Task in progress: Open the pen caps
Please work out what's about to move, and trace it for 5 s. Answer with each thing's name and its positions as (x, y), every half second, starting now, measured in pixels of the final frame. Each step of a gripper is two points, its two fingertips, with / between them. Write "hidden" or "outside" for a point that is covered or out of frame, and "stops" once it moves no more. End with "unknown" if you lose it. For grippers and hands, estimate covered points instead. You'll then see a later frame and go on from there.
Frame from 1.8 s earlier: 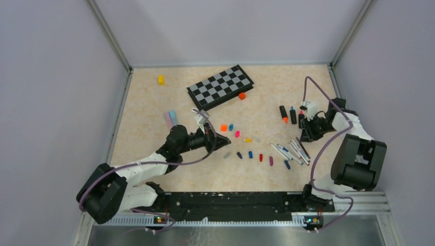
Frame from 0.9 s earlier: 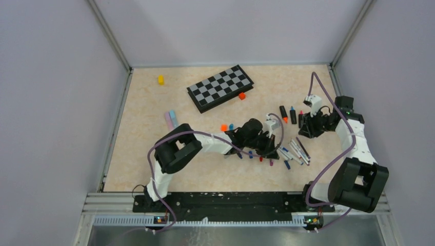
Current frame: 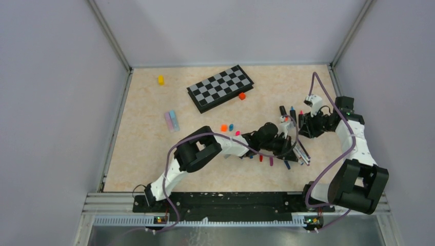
robot's left gripper: (297, 160)/(297, 160) (298, 156)/(299, 157) (297, 157)/(299, 158) (291, 153)/(294, 155) (275, 134)/(284, 142) (249, 127)/(266, 138) (237, 121)/(254, 130) (231, 121)/(249, 129) (228, 121)/(246, 128) stops

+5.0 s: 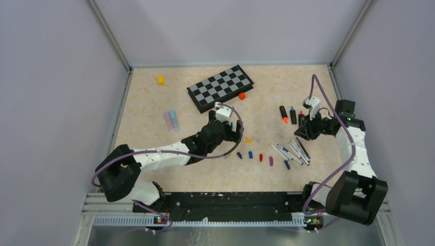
robot's left gripper: (225, 121)/(243, 128) (224, 122)/(241, 129) (223, 122)/(241, 128) (221, 122)/(239, 128) (219, 121)/(237, 127) (215, 121)/(233, 126) (213, 121)/(231, 126) (209, 120)/(227, 124) (199, 121)/(217, 121) (181, 118)/(198, 114) (171, 120)/(186, 116)

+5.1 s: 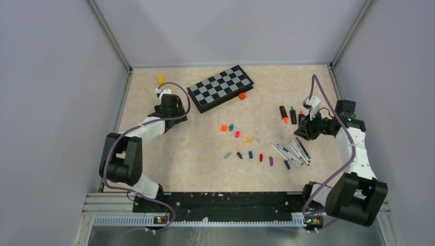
pink highlighter: hidden hidden hidden hidden hidden hidden (172, 130) (174, 131) (177, 133) (187, 134) (210, 130)
pink highlighter cap: hidden hidden hidden hidden hidden hidden hidden hidden hidden (186, 126) (209, 120)
robot's left gripper: (169, 121)/(182, 117) (166, 122)/(172, 119) (166, 126)/(172, 123) (166, 123)/(171, 121) (167, 122)/(171, 120) (166, 127)/(170, 125) (167, 128)/(170, 126) (170, 129)/(173, 127) (175, 130)/(178, 128) (185, 133)/(188, 131) (211, 130)/(213, 129)
robot's right gripper: (295, 132)/(297, 129) (295, 132)/(297, 129) (295, 132)/(297, 129) (295, 132)/(297, 129) (295, 132)/(298, 129) (295, 132)/(298, 129) (294, 132)/(297, 129) (294, 132)/(297, 129) (294, 132)/(297, 129) (288, 133)/(290, 130) (266, 136)/(267, 129)

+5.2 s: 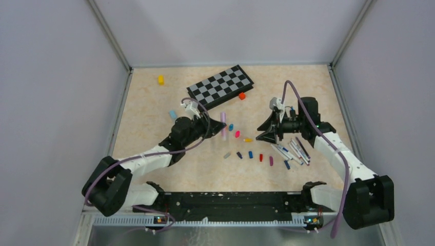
pink highlighter: (224, 126) (235, 122) (246, 118) (248, 119) (257, 124) (258, 134) (257, 136) (257, 137) (258, 139) stops
pink highlighter cap: (223, 117) (234, 113) (245, 109) (245, 111) (252, 118) (252, 129) (250, 131) (250, 131) (250, 132) (234, 87) (227, 89)
robot's left gripper: (223, 125)/(226, 124) (243, 119)/(246, 118) (245, 118)/(249, 117) (244, 119)/(253, 117) (222, 109)/(236, 116) (239, 122)/(246, 135) (253, 124)/(255, 136) (256, 130)/(256, 137) (255, 130)/(255, 132) (236, 82)/(237, 84) (230, 86)/(232, 89)
robot's right gripper: (256, 137)/(257, 130) (247, 131)/(250, 124) (244, 129)/(248, 124) (246, 127)/(247, 127) (259, 134)/(259, 133) (260, 142)/(260, 141) (259, 144)/(259, 143) (258, 145)/(258, 144) (258, 145)/(258, 144) (259, 145)/(259, 144) (262, 146)/(262, 145)

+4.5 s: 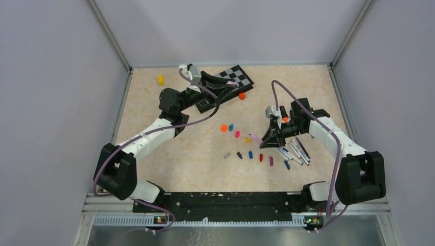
pink highlighter: (258, 139) (260, 141) (263, 138) (264, 137) (265, 136) stops
pink highlighter cap: (232, 84) (226, 89) (221, 94) (216, 102) (215, 108) (213, 112) (213, 114) stops
robot's left gripper: (236, 81)/(237, 84) (230, 86)/(231, 89) (222, 92)/(224, 94) (218, 99)/(220, 101) (217, 106)/(219, 108) (216, 109)/(217, 111) (215, 111)/(217, 113) stops
robot's right gripper: (259, 145)/(259, 144) (262, 146)/(262, 145) (265, 144)/(265, 143) (266, 143)/(266, 142) stops

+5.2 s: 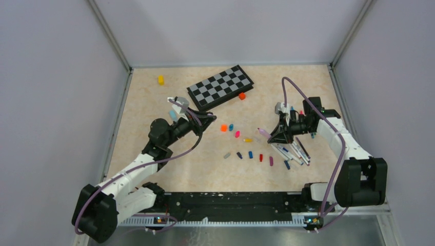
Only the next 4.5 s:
pink highlighter: (266, 134) (266, 134) (266, 134) (265, 133) (264, 131) (262, 128) (267, 122) (274, 118) stops
pink highlighter cap: (212, 116) (212, 116) (211, 117) (210, 124) (210, 131) (213, 138) (215, 139) (216, 138) stops
robot's left gripper: (214, 114)/(215, 115) (213, 113)/(215, 115) (213, 114)/(214, 116) (210, 120)/(212, 122) (211, 130)/(212, 131) (214, 136)/(216, 137) (216, 139)/(218, 139) (217, 136)/(218, 137) (217, 134)/(219, 135) (218, 133)/(220, 133)
robot's right gripper: (268, 140)/(268, 139) (268, 140)/(268, 139) (268, 140)/(268, 139) (268, 140)/(268, 139) (268, 137)/(268, 136) (264, 135)/(264, 134) (270, 127)/(271, 127) (277, 124)/(278, 124) stops

